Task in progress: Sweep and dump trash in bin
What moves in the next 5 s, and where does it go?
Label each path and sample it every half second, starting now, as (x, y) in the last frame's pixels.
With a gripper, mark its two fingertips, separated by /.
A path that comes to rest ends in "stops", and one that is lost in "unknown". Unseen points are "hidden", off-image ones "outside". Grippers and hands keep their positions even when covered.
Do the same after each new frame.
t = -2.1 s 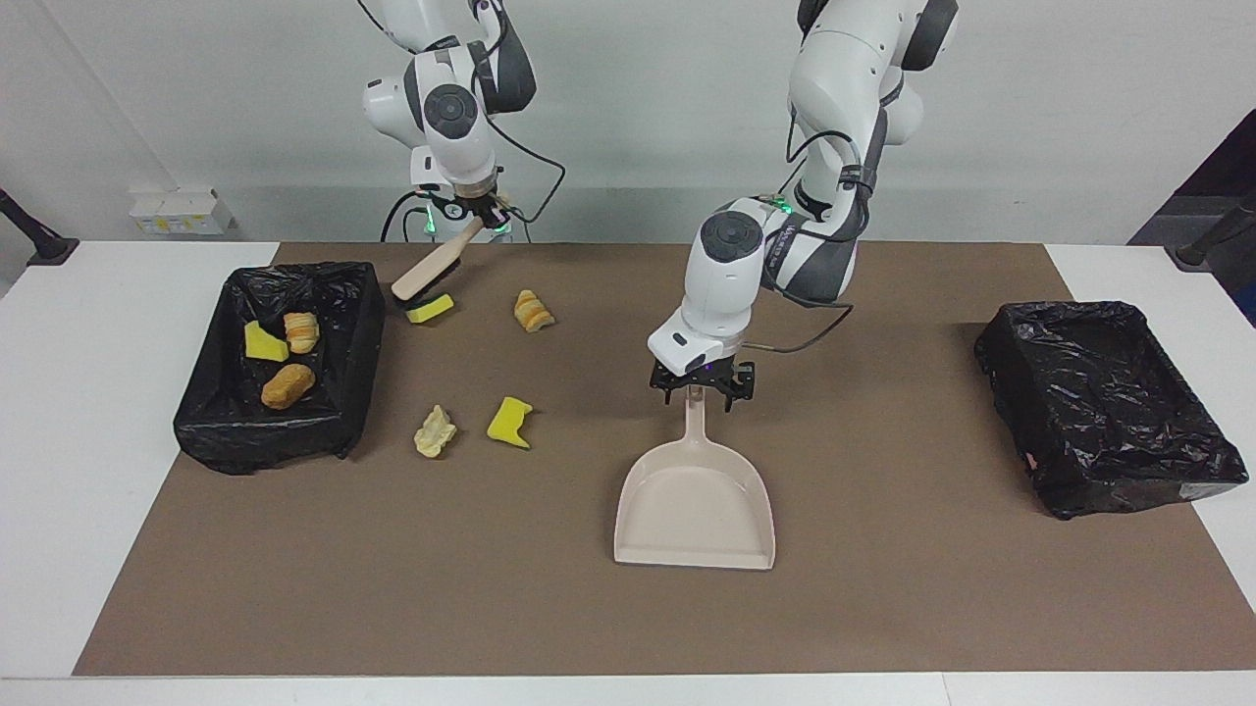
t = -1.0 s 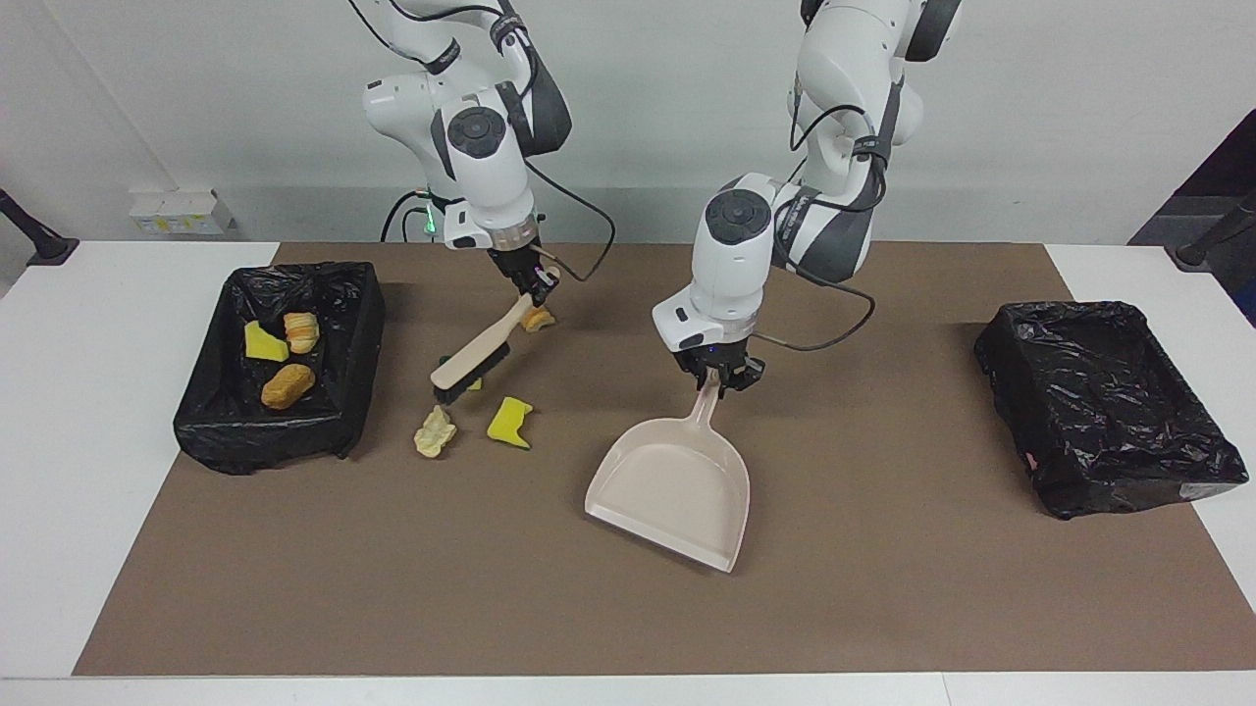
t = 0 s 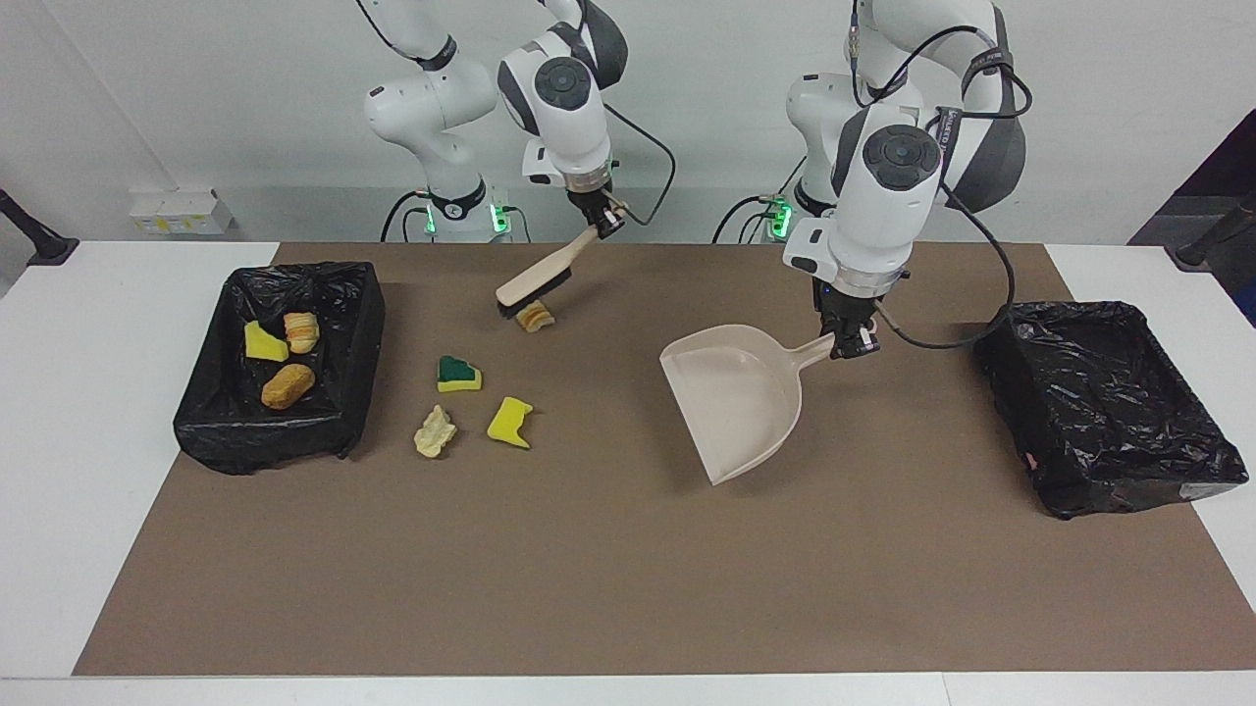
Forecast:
beige dustpan: (738, 398) (711, 400) (709, 394) (709, 394) (709, 394) (709, 394) (707, 393) (700, 387) (686, 382) stops
beige hand brush: (544, 277) (586, 282) (566, 331) (573, 378) (551, 362) (505, 398) (456, 421) (416, 431) (439, 436) (544, 414) (612, 384)
yellow sponge piece: (510, 422) (510, 422) (510, 422) (505, 436) (506, 443) (506, 443) (506, 443) (506, 443) (515, 442) (581, 429) (650, 408)
striped croissant piece: (532, 312) (532, 312) (507, 359) (516, 387) (516, 388) (516, 388) (516, 388) (516, 388) (520, 385) (545, 360) (544, 355)
pale croissant piece: (434, 431) (434, 431) (434, 431) (434, 431) (434, 431) (434, 431) (434, 431) (438, 431) (459, 421) (536, 391) (561, 385)
robot's left gripper: (828, 340)/(838, 356) (801, 358)/(807, 374) (795, 357)/(800, 373) (795, 356)/(800, 371) (794, 357)/(799, 372) (794, 357)/(799, 372) (794, 357)/(799, 372) (784, 354)/(788, 369) (769, 350)/(773, 365) stops
robot's right gripper: (597, 226)/(605, 236) (638, 248)/(645, 258) (616, 291)/(625, 299) (624, 332)/(635, 340) (591, 302)/(604, 308) (518, 334)/(534, 337) (445, 356)/(462, 355) (393, 366)/(410, 365) (424, 376)/(440, 375) (525, 359)/(540, 356) (588, 331)/(602, 328)

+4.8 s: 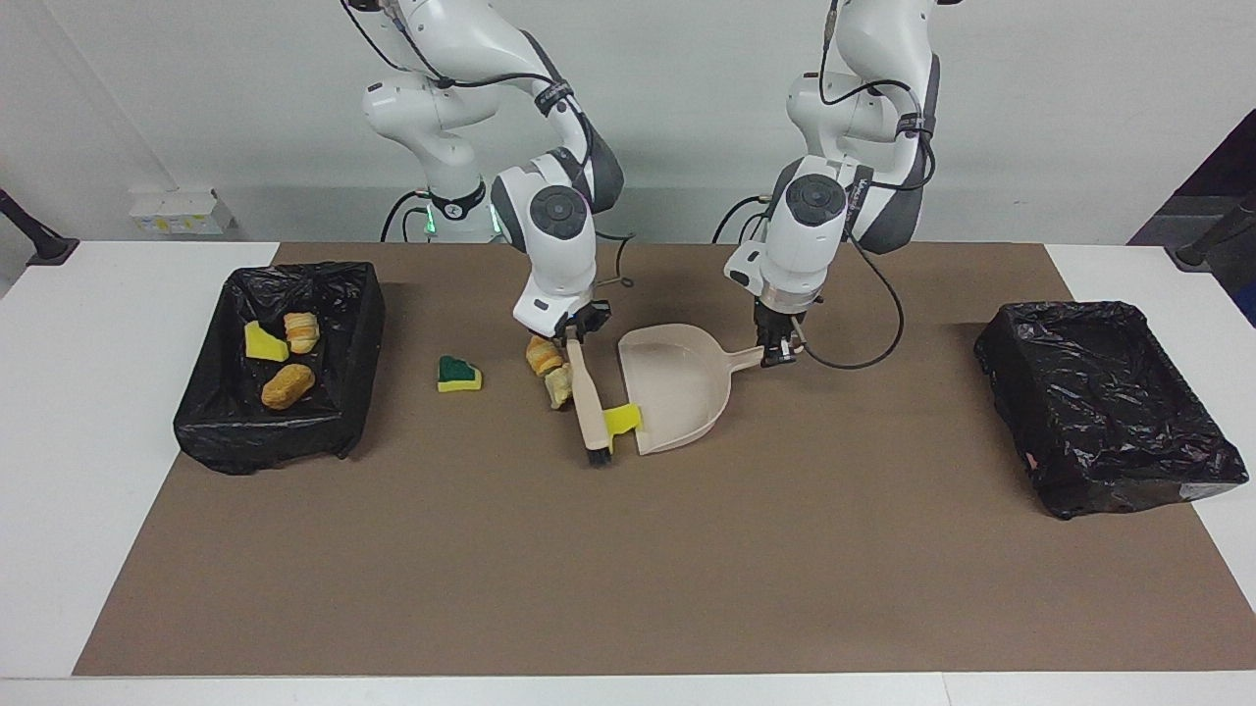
beige dustpan: (679, 384) (677, 384) (677, 384) (677, 384) (677, 384) (677, 384) (677, 384) (677, 384) (677, 384) (677, 384) (668, 362)
beige hand brush: (587, 398) (650, 361) (595, 331) (511, 318) (423, 330) (419, 350) (493, 361) (568, 349) (632, 331) (588, 320) (532, 303)
green and yellow sponge piece: (459, 375) (459, 375) (459, 375) (459, 375) (459, 375) (459, 375) (525, 388) (598, 379) (659, 363) (646, 365) (638, 344)
yellow sponge piece: (620, 420) (695, 391) (697, 390) (697, 390) (697, 390) (697, 390) (697, 390) (698, 392) (699, 396) (699, 396) (684, 377)
striped croissant piece: (544, 355) (544, 355) (544, 355) (544, 355) (544, 355) (544, 355) (546, 355) (561, 350) (577, 343) stops
pale croissant piece: (559, 384) (563, 386) (563, 386) (563, 386) (563, 386) (563, 386) (579, 389) (627, 376) (683, 363) (681, 365) (673, 348)
robot's right gripper: (564, 344)/(578, 341) (621, 309)/(635, 305) (581, 272)/(596, 270) (510, 257)/(525, 257) (428, 270)/(443, 270) (420, 297)/(434, 297) (497, 310)/(511, 310) (566, 301)/(579, 299) (614, 279)/(628, 276) (579, 262)/(593, 260) (534, 244)/(548, 244)

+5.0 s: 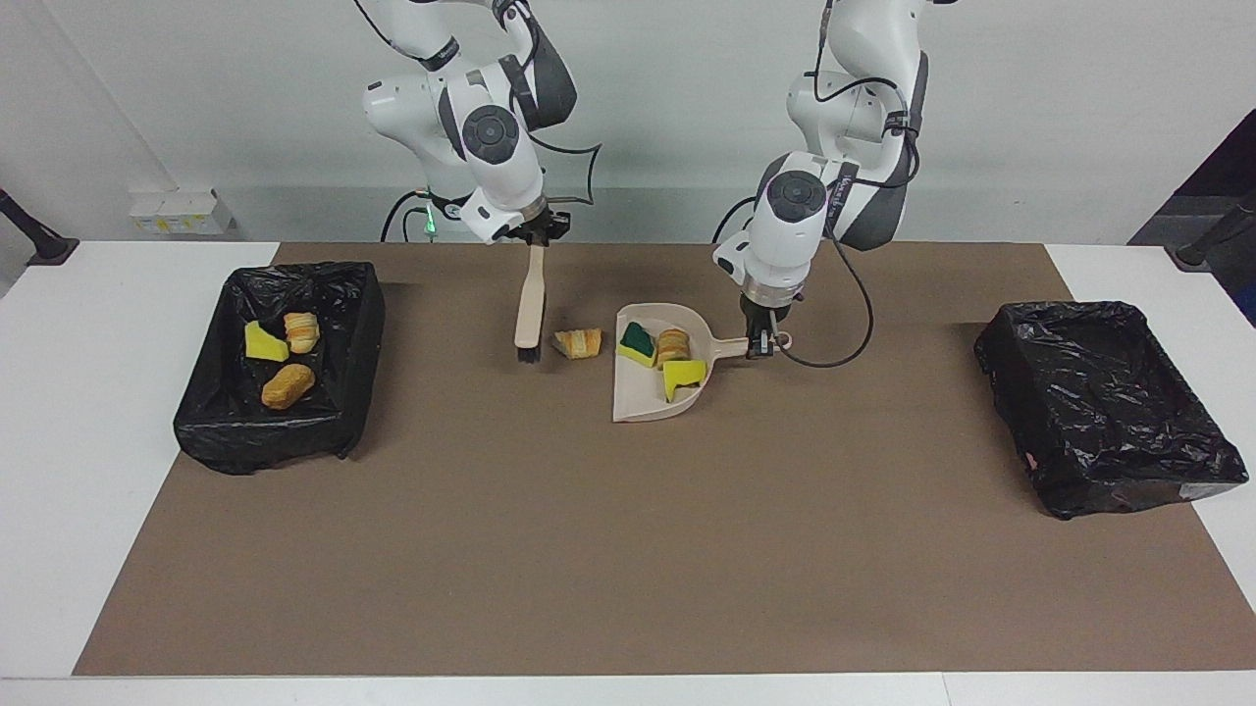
beige hand brush: (530, 302) (542, 322) (572, 336) (588, 326) (597, 320) (614, 314) (651, 299) (669, 293) (595, 319) (522, 334) (515, 345)
striped croissant piece: (577, 343) (583, 343) (600, 345) (608, 346) (614, 350) (624, 355) (632, 349) (577, 356) (562, 357) stops
robot's right gripper: (533, 243)/(547, 243) (533, 256)/(546, 257) (567, 286)/(581, 286) (593, 279)/(607, 277) (570, 267)/(584, 265) (603, 268)/(617, 265) (630, 254)/(643, 249) (648, 247)/(662, 242) (591, 260)/(605, 257) (507, 277)/(521, 276) (504, 292)/(518, 291)

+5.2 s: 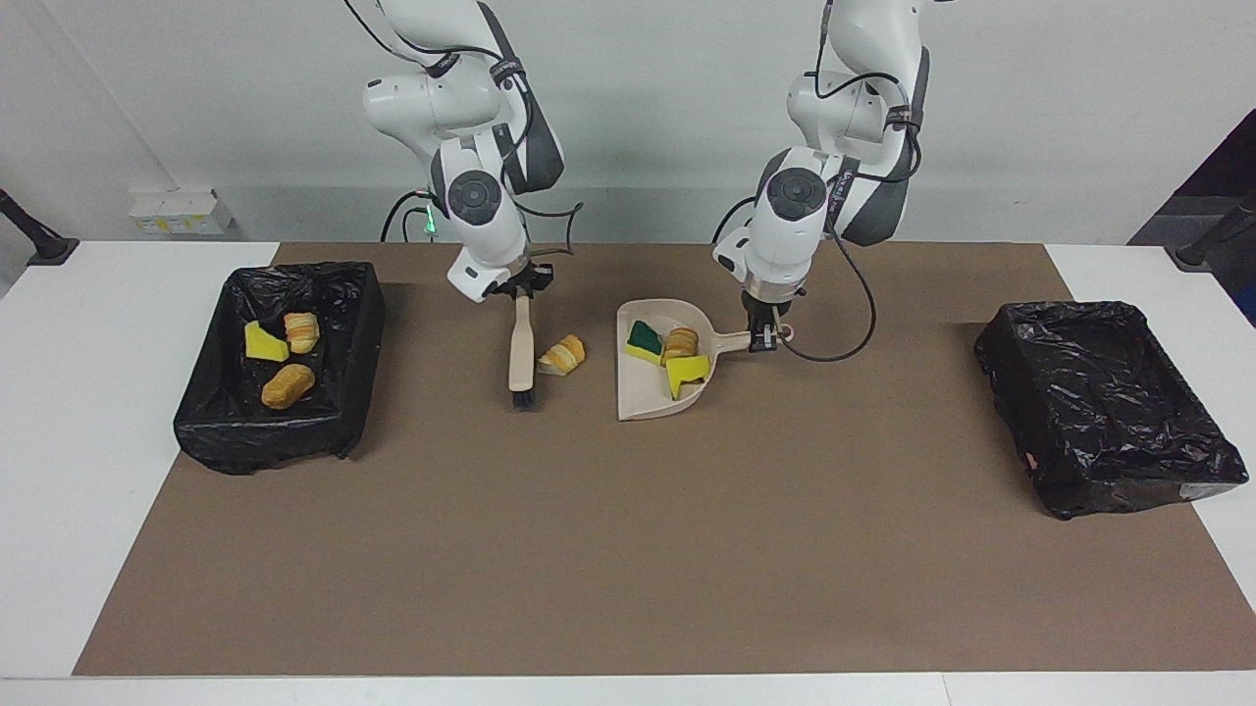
beige hand brush: (522, 349) (594, 335) (634, 313) (667, 292) (683, 288) (621, 291) (551, 308) (550, 316) (602, 316) (643, 307) (673, 293)
green and yellow sponge piece: (646, 343) (647, 343) (652, 344) (654, 347) (659, 349) (658, 346) (661, 333) (663, 329) (663, 329) (678, 325) (688, 325)
striped croissant piece: (561, 357) (609, 340) (637, 335) (645, 330) (600, 341) (591, 341) (591, 341) (591, 341) (616, 345) (643, 339) (655, 336)
robot's right gripper: (518, 297)/(531, 295) (597, 288)/(610, 287) (630, 273)/(643, 271) (657, 255)/(670, 252) (674, 251)/(688, 247) (607, 244)/(621, 242) (551, 254)/(564, 254) (555, 277)/(568, 277) (610, 281)/(622, 280) (652, 273)/(665, 273) (673, 258)/(686, 256)

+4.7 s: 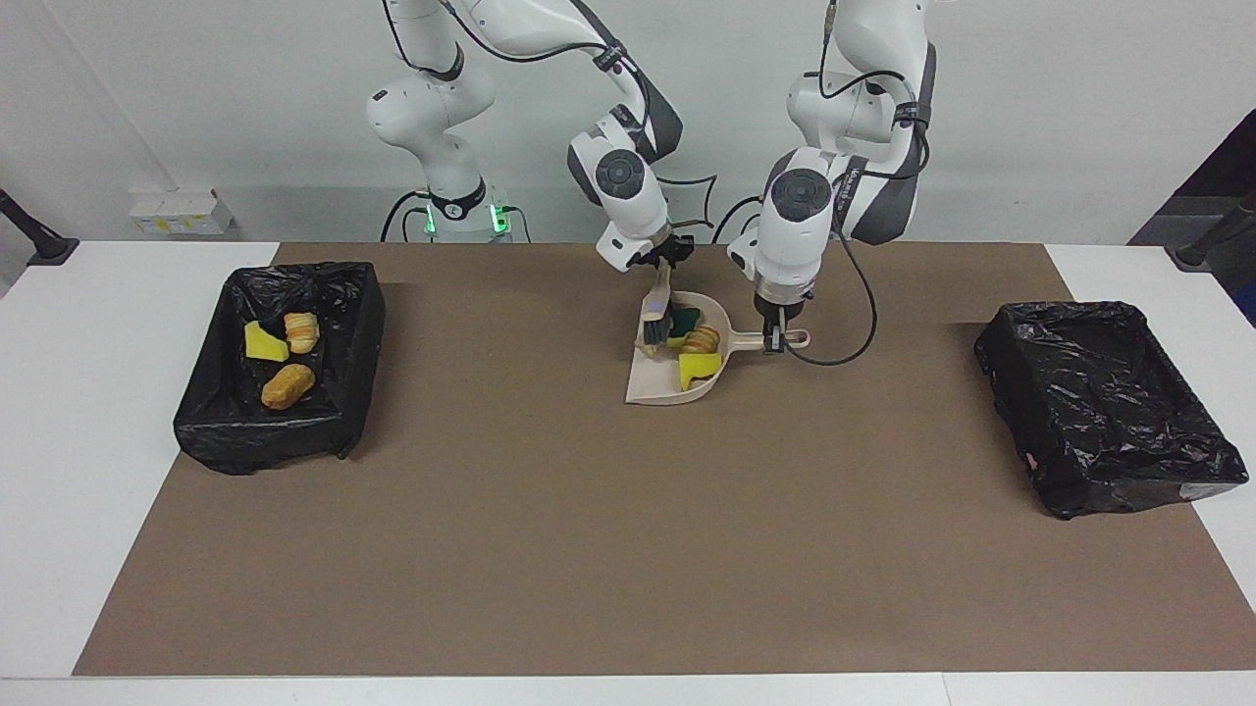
beige dustpan: (683, 347) (693, 351) (697, 357) (706, 366) (732, 379) (816, 355) (942, 346) (1064, 322) (1143, 292) (1172, 295) (1189, 307)
beige hand brush: (656, 304) (681, 289) (687, 286) (676, 281) (622, 264) (611, 259) (628, 259) (641, 277) (650, 286) (652, 294) (658, 295)
green and yellow sponge piece: (683, 324) (691, 326) (689, 331) (694, 337) (717, 348) (790, 319) (904, 307) (1013, 291) (1086, 265) (1117, 270) (1113, 298)
yellow sponge piece: (699, 367) (708, 371) (712, 376) (724, 386) (755, 395) (843, 371) (973, 357) (1096, 329) (1176, 295) (1211, 295) (1201, 326)
striped croissant piece: (652, 337) (657, 335) (657, 341) (665, 349) (691, 362) (780, 349) (913, 345) (1041, 328) (1122, 301) (1149, 308) (1110, 361)
pale croissant piece: (701, 341) (708, 343) (709, 349) (716, 357) (742, 366) (822, 342) (945, 328) (1059, 305) (1134, 274) (1169, 275) (1163, 302)
robot's left gripper: (769, 338)/(769, 353) (779, 339)/(781, 354) (781, 339)/(783, 354) (789, 342)/(793, 357) (817, 346)/(824, 361) (891, 310)/(901, 327) (1012, 280)/(1027, 295) (1114, 244)/(1133, 256) (1177, 208)/(1198, 218) (1228, 199)/(1251, 208) outside
robot's right gripper: (659, 268)/(672, 266) (676, 255)/(689, 252) (680, 253)/(693, 250) (674, 247)/(688, 244) (613, 221)/(627, 218) (596, 213)/(611, 211) (611, 208)/(625, 206) (619, 223)/(632, 221) (637, 233)/(651, 232) (639, 241)/(652, 241) (644, 241)/(657, 241)

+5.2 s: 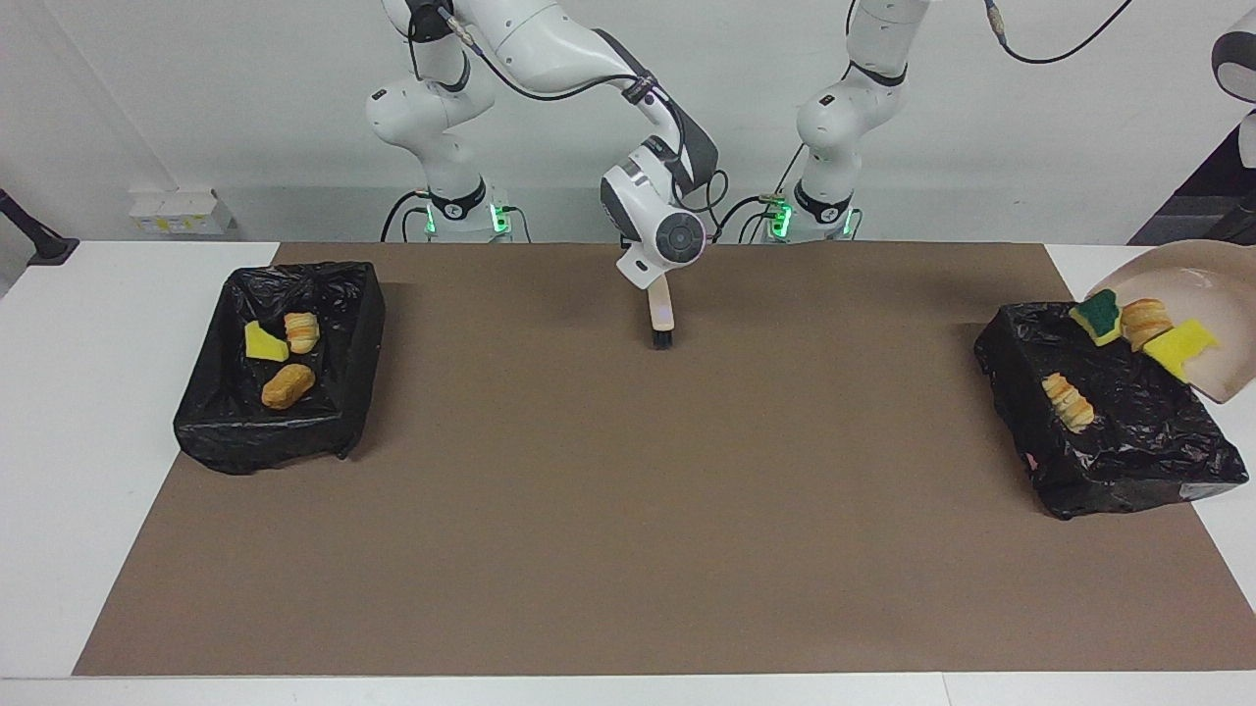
beige dustpan: (1193, 314) (1202, 317) (1169, 334) (1117, 357) (1013, 393) (840, 429) (702, 449) (655, 449) stops
green and yellow sponge piece: (1097, 318) (1063, 345) hidden hidden hidden (1052, 353) stops
yellow sponge piece: (1180, 349) (1144, 381) hidden hidden (1132, 390) stops
pale croissant piece: (1144, 322) (1104, 341) hidden hidden (1091, 347) stops
robot's left gripper: outside outside outside (1241, 263)/outside (1080, 291)/(1105, 302) (868, 321)/(891, 328) (708, 345)/(728, 350) (658, 356)/(677, 360) (649, 355)/(666, 358) (643, 357)/(661, 357) (644, 359)/(678, 363)
robot's right gripper: (646, 242)/(659, 242) (647, 246)/(660, 246) (642, 246)/(665, 247) (628, 247)/(663, 250) (532, 267)/(584, 274) (431, 295)/(485, 313) (367, 276)/(421, 296) (330, 255)/(386, 275) (318, 261)/(379, 278) (307, 264)/(373, 278) (307, 264)/(372, 277)

